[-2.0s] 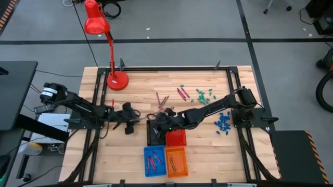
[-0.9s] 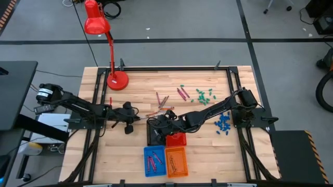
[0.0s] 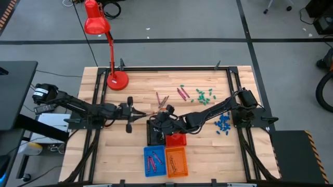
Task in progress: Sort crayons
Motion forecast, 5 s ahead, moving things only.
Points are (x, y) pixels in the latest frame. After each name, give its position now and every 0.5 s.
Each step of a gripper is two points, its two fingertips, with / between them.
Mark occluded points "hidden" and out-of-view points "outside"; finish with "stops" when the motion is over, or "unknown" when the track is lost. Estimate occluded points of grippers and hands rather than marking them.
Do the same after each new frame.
white crayon: (148, 115) (147, 119) (145, 120) (144, 120) (144, 120) (146, 121) (150, 125) (154, 130) (155, 133) stops
robot's left gripper: (146, 115)/(146, 116) (145, 118)/(145, 119) (142, 119)/(141, 120) (141, 118)/(141, 120) (142, 118)/(141, 119) (146, 120)/(145, 126) (143, 118)/(143, 124) (142, 119)/(142, 124) (142, 116)/(143, 121) (145, 114)/(146, 120) (149, 113)/(150, 118)
robot's right gripper: (151, 121)/(153, 117) (146, 123)/(148, 118) (142, 122)/(144, 117) (138, 121)/(140, 116) (139, 119)/(139, 118) (145, 121)/(146, 120) (154, 127)/(155, 126) (158, 132)/(159, 131) (157, 131)/(159, 128) (155, 130)/(157, 126) (153, 130)/(155, 126)

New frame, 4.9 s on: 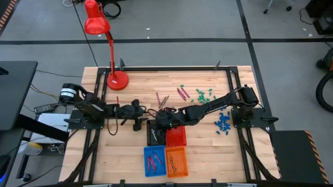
orange crayon: (151, 114) (150, 115) (149, 114) (149, 109) (149, 103) (146, 107) (144, 110) (144, 111) (146, 116) (157, 136) hidden
robot's left gripper: (148, 113)/(149, 118) (149, 116)/(149, 117) (145, 114)/(146, 115) (146, 109)/(146, 110) (147, 101)/(147, 102) (143, 106)/(143, 108) (141, 111)/(141, 113) (141, 111)/(141, 113) (143, 110)/(143, 116) (145, 114)/(144, 120) (145, 115)/(144, 121)
robot's right gripper: (153, 129)/(155, 125) (154, 133)/(156, 129) (156, 133)/(158, 129) (155, 125)/(158, 120) (153, 111)/(157, 106) (147, 114)/(151, 108) (142, 114)/(145, 108) (140, 114)/(142, 110) (144, 112)/(144, 110) (154, 141)/(154, 139) (169, 159)/(169, 158)

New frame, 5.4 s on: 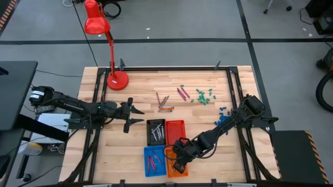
pink crayon: (185, 92) (185, 92) hidden hidden hidden hidden hidden hidden hidden (168, 130) (159, 148)
robot's right gripper: (176, 163)/(177, 161) (174, 157)/(176, 153) (173, 120)/(176, 117) (179, 101)/(183, 98) (185, 93)/(188, 90) (187, 94)/(190, 92) (188, 95)/(188, 94) (185, 93)/(185, 93) (171, 107)/(172, 107) (165, 131)/(165, 131) (157, 153)/(158, 153)

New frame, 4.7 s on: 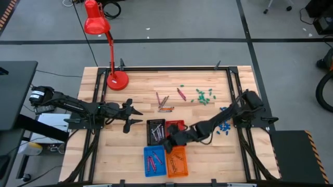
pink crayon: (160, 141) (158, 153) (161, 157) stops
pink crayon: (182, 94) (182, 94) (182, 94) hidden hidden hidden hidden hidden hidden (174, 104) (173, 104)
pink crayon: (182, 96) (182, 96) (182, 96) hidden hidden hidden (182, 96) hidden hidden (174, 106) (174, 106)
robot's right gripper: (160, 142)/(160, 142) (159, 155)/(159, 154) (159, 156)/(161, 154) (158, 134)/(160, 132) (174, 104)/(176, 102) (181, 96)/(184, 93) (182, 94)/(185, 91) (182, 96)/(185, 94) (182, 98)/(183, 97) (181, 99)/(181, 98) (175, 102)/(176, 100)

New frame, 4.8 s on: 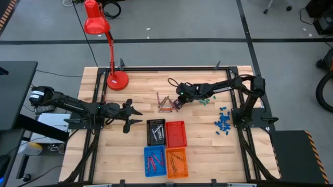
pink crayon: (173, 104) (173, 104) hidden hidden (171, 103) (166, 110) (161, 125) (157, 140) (155, 152) (153, 162) (154, 162)
robot's right gripper: (178, 100)/(180, 99) (175, 103)/(177, 100) (173, 104)/(176, 101) (176, 103)/(177, 103) (175, 103)/(175, 103) (166, 108)/(167, 108) (161, 126)/(161, 125) (154, 147)/(154, 146) (154, 160)/(154, 160) (155, 163)/(157, 160) (152, 126)/(155, 124)

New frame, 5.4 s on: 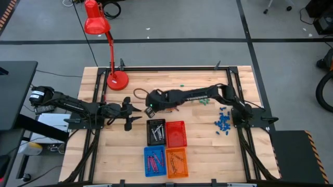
pink crayon: (173, 106) (173, 106) (173, 106) (173, 106) (172, 106) (171, 105) hidden hidden hidden (152, 161) (151, 162)
robot's right gripper: (153, 107)/(155, 105) (164, 103)/(167, 100) (172, 107)/(175, 103) (175, 108)/(177, 106) (174, 108)/(175, 108) (169, 107)/(169, 106) (161, 123)/(161, 123) (151, 149)/(152, 148) (155, 160)/(157, 159) (150, 149)/(151, 147) (151, 115)/(153, 114)

